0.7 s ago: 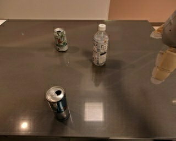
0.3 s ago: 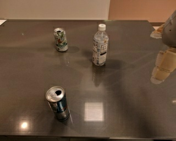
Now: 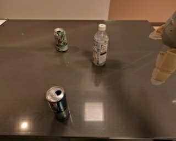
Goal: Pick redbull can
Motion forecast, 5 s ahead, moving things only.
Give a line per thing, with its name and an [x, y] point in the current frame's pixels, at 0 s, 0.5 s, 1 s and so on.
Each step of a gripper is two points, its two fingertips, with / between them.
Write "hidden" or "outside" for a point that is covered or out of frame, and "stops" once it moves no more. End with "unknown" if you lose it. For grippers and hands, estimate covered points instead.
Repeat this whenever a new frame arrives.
robot gripper: [150, 37]/[155, 83] [146, 44]/[155, 94] [136, 55]/[145, 106] [118, 61]/[126, 111] [102, 68]/[108, 118] [87, 75]/[90, 126] [71, 82]/[71, 134] [66, 84]/[66, 133] [60, 86]/[60, 132] [55, 89]/[55, 129] [54, 92]/[54, 122]

